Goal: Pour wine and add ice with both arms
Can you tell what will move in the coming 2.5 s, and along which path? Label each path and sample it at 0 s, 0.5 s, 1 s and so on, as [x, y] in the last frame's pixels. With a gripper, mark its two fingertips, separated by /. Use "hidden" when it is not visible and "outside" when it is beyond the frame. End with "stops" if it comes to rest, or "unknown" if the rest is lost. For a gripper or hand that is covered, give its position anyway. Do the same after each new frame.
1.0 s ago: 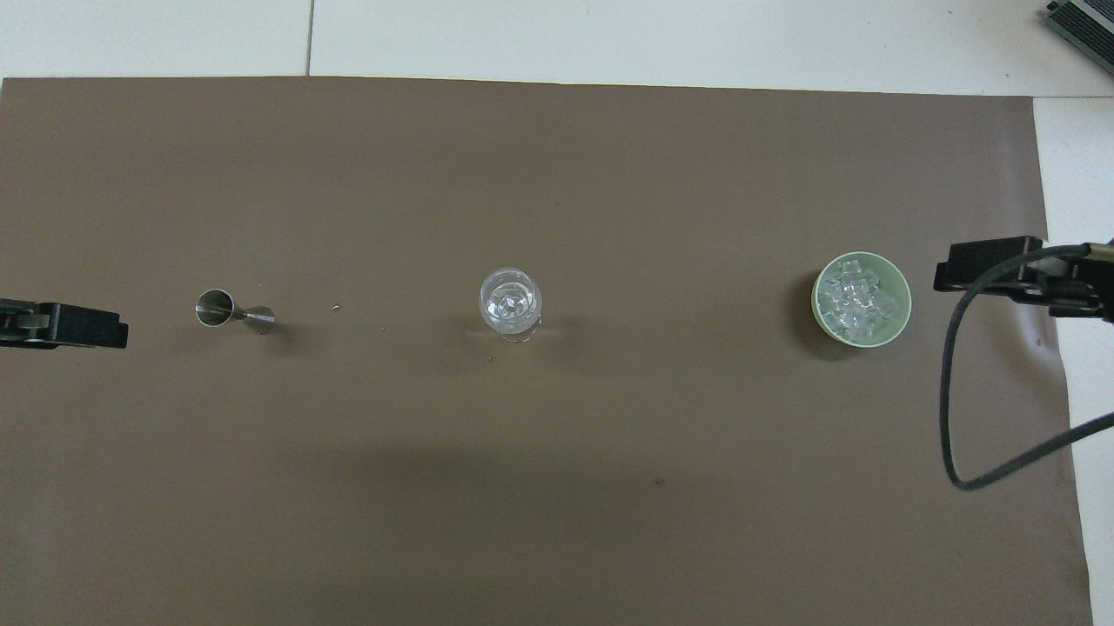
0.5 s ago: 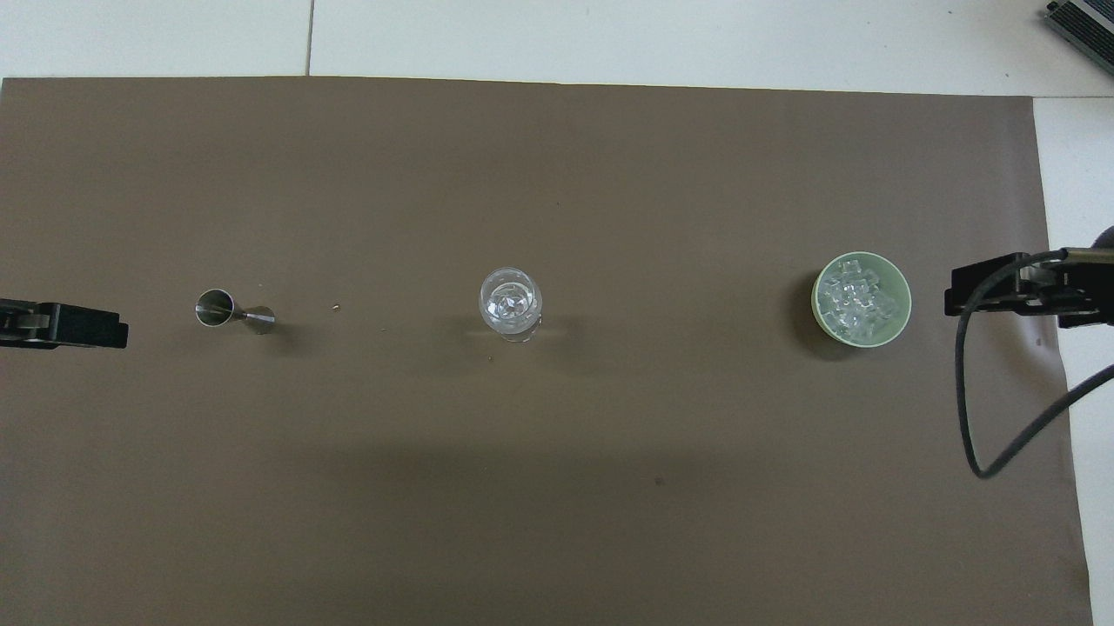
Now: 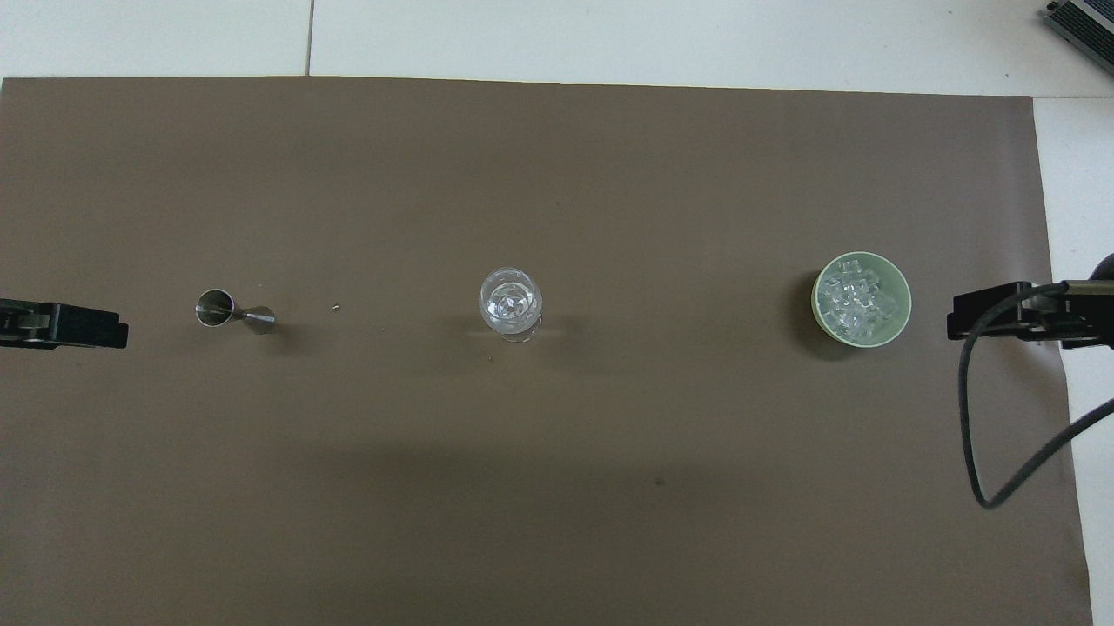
robot's right gripper: [1062, 335]/[955, 327] [1062, 335]/[955, 326] [1074, 316]/[967, 306] [1074, 317]/[967, 307] [1100, 325]/[994, 311] unknown

